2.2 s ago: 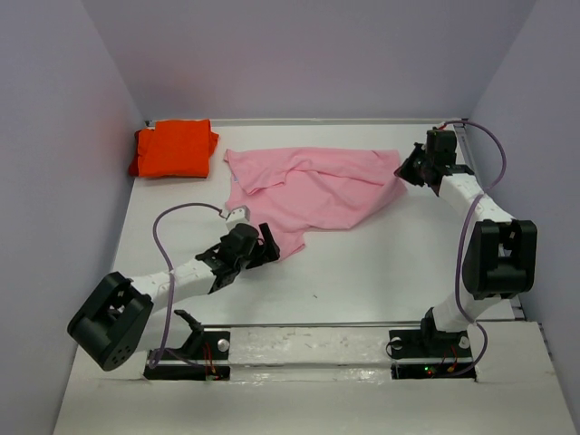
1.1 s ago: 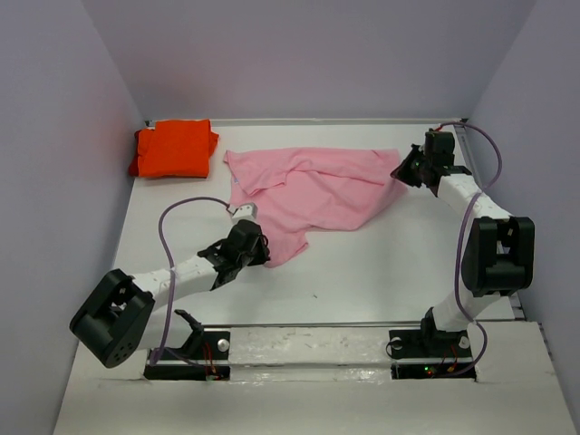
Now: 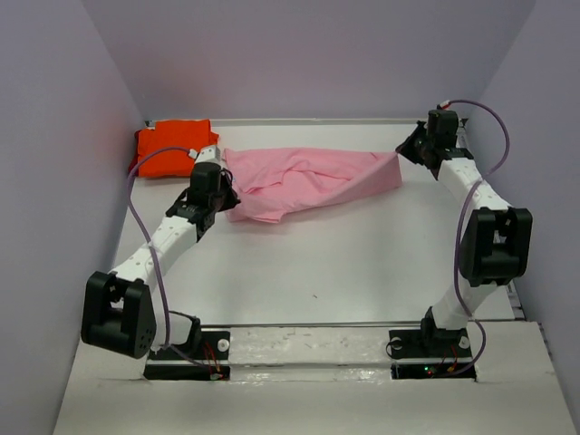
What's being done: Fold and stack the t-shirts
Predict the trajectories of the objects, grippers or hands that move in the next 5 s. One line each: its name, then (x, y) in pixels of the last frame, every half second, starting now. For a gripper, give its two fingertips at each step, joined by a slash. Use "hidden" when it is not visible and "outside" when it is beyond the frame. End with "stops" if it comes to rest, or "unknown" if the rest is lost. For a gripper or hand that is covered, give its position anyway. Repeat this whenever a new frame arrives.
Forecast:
pink t-shirt: (304, 181) (307, 178) (308, 175) (308, 173) (307, 171) (307, 171) (307, 171) (306, 171) (301, 195) (296, 218) (293, 233)
robot's left gripper: (236, 194)/(236, 194) (243, 168)/(243, 168) (236, 157)/(236, 157) (241, 151)/(241, 151) (225, 146)/(245, 136) (244, 158)/(266, 150) (260, 180)/(281, 172) (261, 178)/(282, 170) (261, 172)/(282, 165) (262, 170)/(284, 164) (263, 159)/(285, 155)
robot's right gripper: (398, 148)/(398, 148) (397, 146)/(397, 146) (394, 144)/(394, 144) (381, 148)/(399, 159) (382, 137)/(403, 149) (352, 145)/(373, 154) (351, 157)/(370, 166) (352, 174)/(371, 185) (336, 218)/(354, 227) (289, 274)/(309, 275) (269, 303)/(292, 299)

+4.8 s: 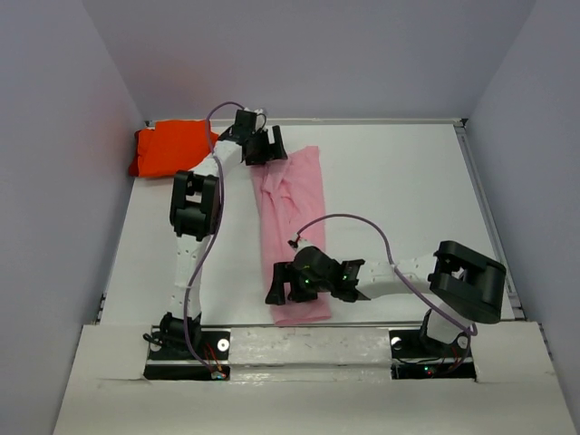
pink t-shirt: (293, 232) (293, 234) (294, 234) (293, 233) (295, 227) (309, 210) (314, 201) stops
robot's left gripper: (264, 162)/(286, 157) (255, 141)/(279, 137) (216, 121)/(247, 120) (220, 162)/(249, 161) (217, 161)/(246, 160) (217, 161)/(246, 161) (220, 163)/(249, 163) (241, 176)/(266, 175) (263, 237)/(284, 232) (260, 251)/(281, 247) (262, 253)/(282, 250)
robot's right gripper: (267, 303)/(288, 300) (267, 291)/(291, 283) (265, 223)/(290, 216) (267, 173)/(288, 168) (263, 172)/(282, 171) (304, 145)/(321, 149) (307, 141)/(321, 146) (312, 191)/(328, 191) (322, 262)/(339, 264) (298, 268)/(315, 268) (301, 270)/(315, 270)

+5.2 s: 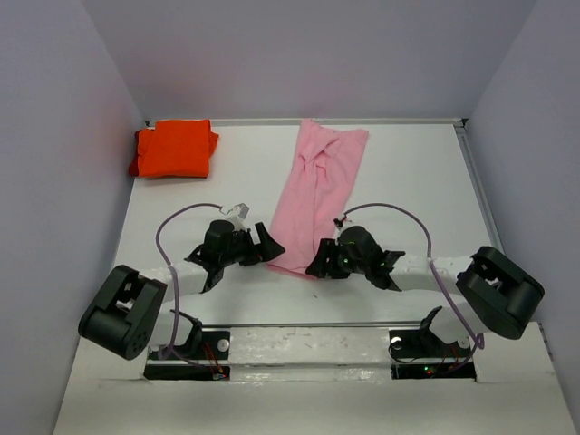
pink t-shirt: (316, 198) (316, 198) (316, 198) (316, 199) (316, 201) (316, 206) (316, 216) (318, 210) (320, 199) (319, 194) (319, 186)
robot's left gripper: (264, 252)/(283, 248) (268, 249)/(287, 247) (273, 254)/(286, 252) (268, 265)/(281, 263) (273, 266)/(279, 264) (279, 269)/(279, 269) (289, 285)/(289, 285) (296, 277)/(296, 277) (297, 242)/(297, 242) (297, 217)/(297, 217) (299, 205)/(299, 205)
robot's right gripper: (306, 271)/(318, 271) (303, 269)/(315, 270) (303, 270)/(315, 270) (309, 271)/(317, 271) (310, 272)/(318, 272) (319, 277)/(319, 277) (329, 289)/(329, 289) (338, 272)/(338, 272) (342, 256)/(342, 256) (338, 232)/(338, 232) (339, 200)/(339, 200)

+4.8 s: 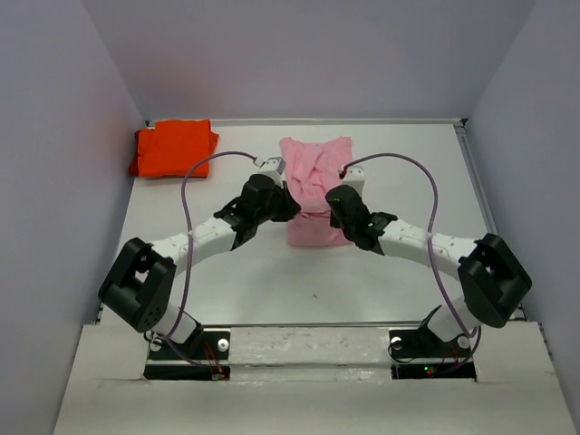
pink t-shirt: (318, 191) (319, 183) (319, 176) (318, 169) (319, 169) (319, 169) (318, 181) (309, 209) stops
robot's left gripper: (300, 207)/(300, 207) (297, 202)/(297, 202) (305, 178)/(305, 178) (288, 177)/(311, 175) (279, 181)/(303, 179) (272, 187)/(297, 185) (268, 189)/(293, 188) (266, 213)/(290, 212) (251, 199)/(277, 199) (227, 158)/(258, 158) (219, 170)/(248, 168)
robot's right gripper: (338, 209)/(338, 209) (337, 193)/(337, 193) (339, 182)/(339, 182) (327, 178)/(350, 177) (329, 179)/(355, 179) (316, 196)/(341, 194) (308, 216)/(332, 215) (299, 250)/(323, 247) (291, 235)/(315, 231) (286, 236)/(310, 232) (285, 248)/(308, 244)

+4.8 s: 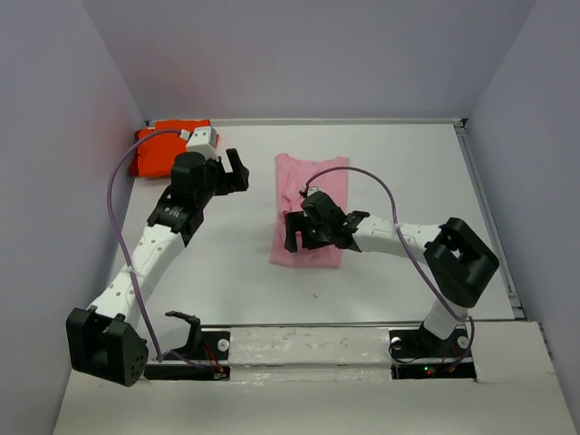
pink t-shirt: (309, 212) (308, 211) (308, 210) (308, 209) (309, 206) (313, 200) (314, 198) (314, 198) (314, 197) (317, 195) (311, 194)
robot's left gripper: (218, 173)/(247, 170) (220, 169)/(249, 167) (220, 169)/(249, 167) (221, 169)/(250, 168) (222, 169)/(250, 168) (222, 169)/(251, 167) (223, 169)/(252, 168) (224, 169)/(252, 168) (224, 170)/(253, 169) (225, 170)/(253, 169) (241, 201)/(264, 197)
robot's right gripper: (286, 245)/(309, 241) (283, 247)/(306, 243) (277, 239)/(300, 234) (278, 235)/(300, 230) (279, 220)/(302, 214) (288, 204)/(310, 199) (287, 191)/(310, 185) (295, 203)/(318, 198) (297, 214)/(320, 209) (301, 211)/(325, 206) (291, 215)/(313, 209)

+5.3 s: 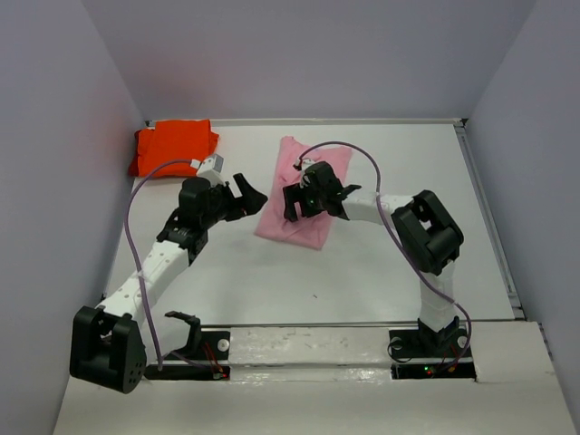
pink t-shirt: (304, 194) (306, 201) (307, 205) (307, 205) (307, 205) (307, 205) (309, 209) (309, 217) (315, 225) (319, 211) (322, 202)
robot's left gripper: (243, 202)/(266, 197) (248, 218)/(270, 213) (262, 233)/(284, 229) (263, 240)/(286, 235) (264, 241)/(287, 237) (272, 244)/(290, 241) (279, 250)/(279, 250) (279, 261)/(279, 261) (279, 260)/(279, 260) (290, 217)/(290, 217) (296, 191)/(296, 191)
robot's right gripper: (284, 218)/(303, 210) (292, 219)/(313, 211) (317, 247)/(338, 242) (321, 253)/(341, 252) (315, 250)/(334, 250) (313, 249)/(332, 249) (325, 253)/(325, 253) (328, 258)/(328, 258) (338, 261)/(338, 261) (343, 238)/(343, 238) (348, 211)/(348, 211)

